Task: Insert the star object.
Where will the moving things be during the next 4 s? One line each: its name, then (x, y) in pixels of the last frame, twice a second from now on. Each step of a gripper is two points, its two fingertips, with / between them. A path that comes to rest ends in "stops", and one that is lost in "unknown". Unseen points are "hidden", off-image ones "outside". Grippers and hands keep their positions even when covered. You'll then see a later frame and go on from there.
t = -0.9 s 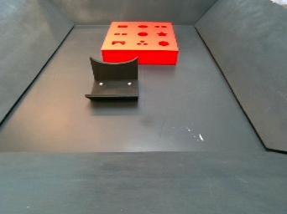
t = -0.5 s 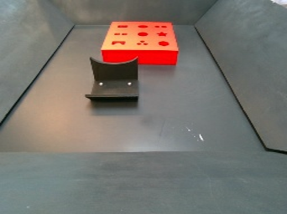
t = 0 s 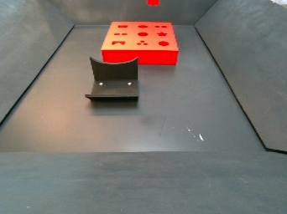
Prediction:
red star peg: (153, 1) (154, 4) (155, 8) (161, 14) (164, 19) (164, 20) (164, 21) (164, 26) (164, 31)
robot gripper: outside outside outside (154, 8)/(167, 10) (157, 12)/(170, 14) (157, 14)/(170, 16) (157, 16)/(170, 18) (157, 21)/(170, 23) (158, 26)/(170, 28)

